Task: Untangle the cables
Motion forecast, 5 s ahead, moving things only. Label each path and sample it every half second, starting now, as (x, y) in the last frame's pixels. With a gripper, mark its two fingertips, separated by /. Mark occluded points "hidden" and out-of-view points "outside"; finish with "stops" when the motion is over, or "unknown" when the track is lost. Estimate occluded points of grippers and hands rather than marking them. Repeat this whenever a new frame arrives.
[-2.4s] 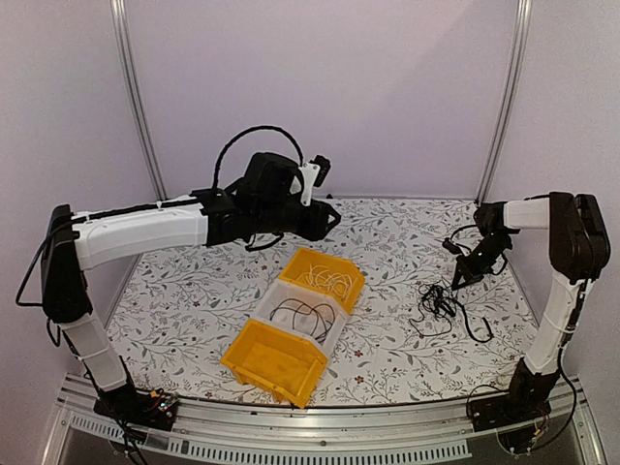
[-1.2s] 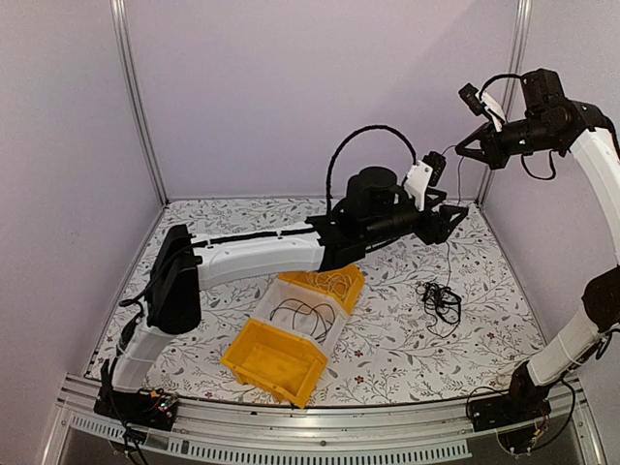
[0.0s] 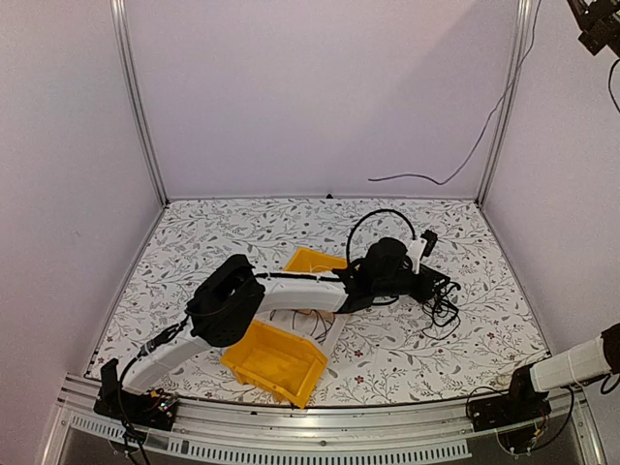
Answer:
thin dark grey cable: (487, 122) (470, 145) (436, 161) (402, 178) (367, 207) (338, 233) (321, 260) (322, 291) (315, 300) (304, 303) (314, 314)
robot's left gripper: (441, 275)/(448, 279) (405, 234)/(417, 238) (291, 229)/(308, 228) (214, 246)/(231, 240) (189, 262)/(205, 253) (186, 269)/(201, 260) (184, 276)/(199, 267) (187, 277)/(202, 269) (187, 278)/(203, 270) stops
robot's right gripper: outside (503, 28)/(503, 28) (465, 72)/(465, 71) (410, 97)/(410, 96) (357, 111)/(357, 111) (323, 129)/(323, 128) (292, 164)/(292, 163) (291, 237)/(291, 237) (270, 263)/(270, 263) (249, 280)/(249, 279) (280, 301)/(280, 301)

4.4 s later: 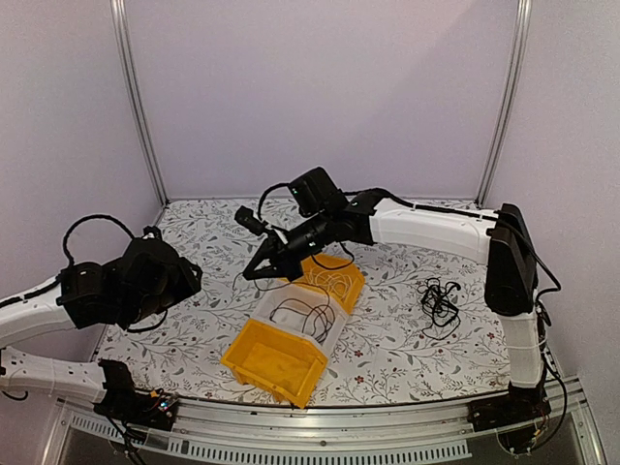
thin dark grey cable: (301, 300) (313, 314) (321, 315) (322, 313) (319, 311) (319, 311) (314, 310) (309, 312) stops
robot's left gripper: (185, 280)/(200, 271) (185, 283)/(201, 274) (190, 283)/(206, 275) (198, 277)/(215, 269) (206, 272)/(225, 265) (208, 273)/(227, 266) (209, 274)/(227, 266) (209, 273)/(227, 266) (210, 273)/(228, 266) (217, 253)/(238, 248) (265, 226)/(286, 226)
robot's right gripper: (248, 275)/(248, 275) (273, 301)/(273, 300) (291, 304)/(291, 303) (307, 311)/(308, 301) (345, 277)/(348, 268) (346, 302)/(349, 294) (343, 302)/(343, 302) (315, 303)/(315, 303) (312, 317)/(312, 315) (338, 283)/(340, 273) (430, 303)/(432, 295)

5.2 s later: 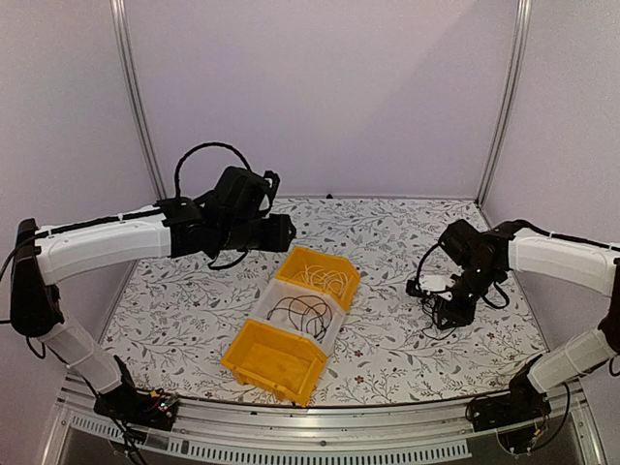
thin black cable: (439, 308) (439, 308) (429, 268) (429, 213) (474, 165) (542, 102) (486, 108) (402, 140) (357, 176) (310, 215) (283, 248)
thin black cable: (439, 303) (439, 303) (422, 293) (398, 284) (429, 293) (421, 318) (416, 324) stops
thick flat black cable: (442, 302) (442, 302) (422, 297) (404, 291) (417, 311) (405, 330) (400, 332) stops
robot's left gripper: (273, 231)/(294, 232) (278, 229)/(298, 230) (304, 220)/(326, 227) (432, 219)/(450, 240) (436, 271)/(447, 287) (430, 294)/(440, 307) (425, 263)/(439, 278) (340, 200)/(365, 206) (231, 224)/(257, 222) (181, 244)/(204, 237) (174, 249)/(197, 241)
robot's right gripper: (439, 327)/(442, 317) (433, 340)/(436, 332) (422, 245)/(422, 244) (435, 142)/(436, 141) (498, 30)/(498, 29) outside outside (444, 32)/(445, 31) (364, 70)/(364, 69) (309, 106)/(310, 105) (268, 148)/(268, 147)

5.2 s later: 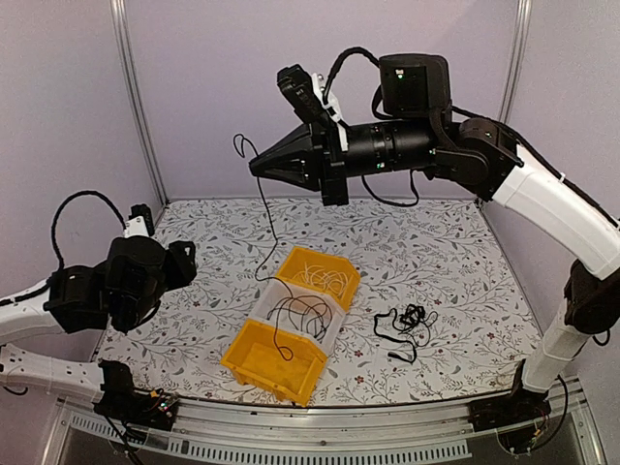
thin black cable: (271, 257) (264, 280) (257, 290) (246, 296) (240, 315) (250, 336) (258, 350) (262, 361) (263, 358) (263, 359) (269, 362)
robot's right gripper: (251, 170)/(251, 169) (252, 265)/(252, 265) (227, 251)/(227, 250) (209, 259)/(208, 257) (210, 277)/(210, 276) (239, 313)/(239, 312) (265, 351)/(265, 350) (272, 371)/(272, 370) (275, 356)/(275, 355) (276, 362)/(276, 361) (282, 355)/(282, 354)

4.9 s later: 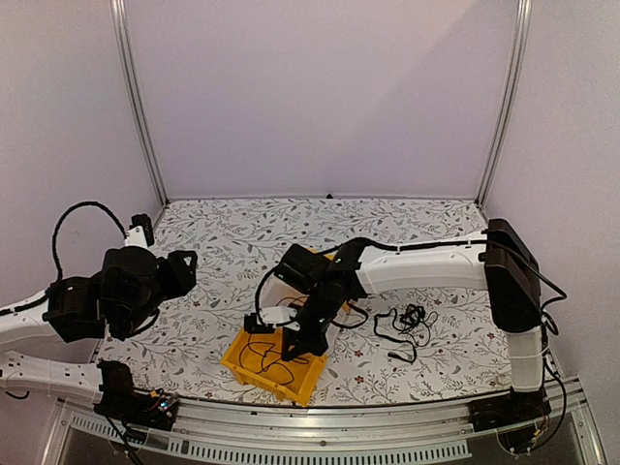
thin black cable: (417, 323) (417, 323) (417, 323) (417, 323) (417, 323) (415, 322) (436, 250) (455, 225) (462, 234) (491, 160) (533, 33)
thick flat black cable: (400, 331) (400, 331) (400, 331) (400, 331) (400, 331) (400, 331) (411, 294) (430, 275) (435, 286) (432, 299) (442, 322)
robot's left gripper: (175, 263)/(195, 255) (182, 258)/(205, 252) (206, 220)/(233, 219) (270, 214)/(297, 220) (289, 215)/(314, 221) (298, 212)/(322, 218) (322, 208)/(346, 216) (417, 186)/(439, 200) (454, 246)/(460, 251) (450, 281)/(450, 282) (435, 299)/(439, 303)
robot's right gripper: (284, 359)/(284, 358) (279, 356)/(278, 350) (326, 315)/(323, 295) (428, 293)/(434, 283) (432, 314)/(436, 305) (432, 317)/(434, 313) (450, 251)/(450, 250) (477, 182)/(477, 182) (478, 178)/(478, 177) (523, 63)/(523, 63) outside

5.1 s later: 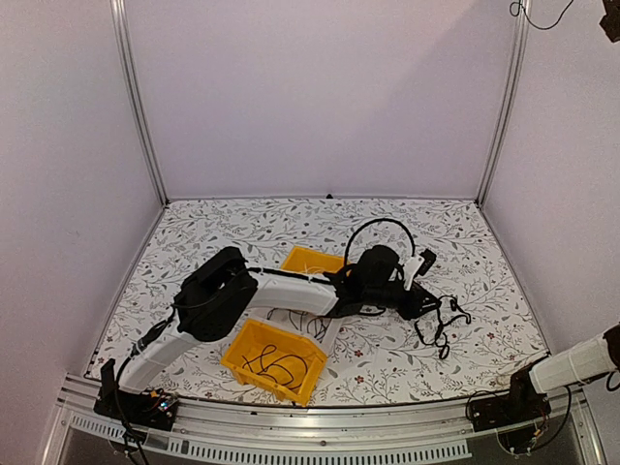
thin black cable: (539, 14) (459, 108) (436, 125) (361, 186) (283, 289) (268, 333) (274, 351) (277, 358) (280, 364) stops
robot's left gripper: (434, 299)/(439, 303) (409, 229)/(421, 236) (337, 228)/(355, 233) (245, 225)/(266, 222) (194, 231)/(215, 223) (192, 238)/(211, 230) (196, 240)/(216, 234) (197, 241)/(217, 235) (201, 242)/(222, 237) (203, 236)/(226, 232) (252, 204)/(276, 206)
robot's right gripper: outside (510, 23)/(511, 22) (473, 57)/(473, 57) (391, 116)/(391, 115) (298, 212)/(298, 211) (277, 272)/(277, 271) (281, 311)/(281, 310) (285, 350)/(285, 349) (286, 359)/(286, 358) (290, 350)/(289, 339) (376, 281)/(378, 269)

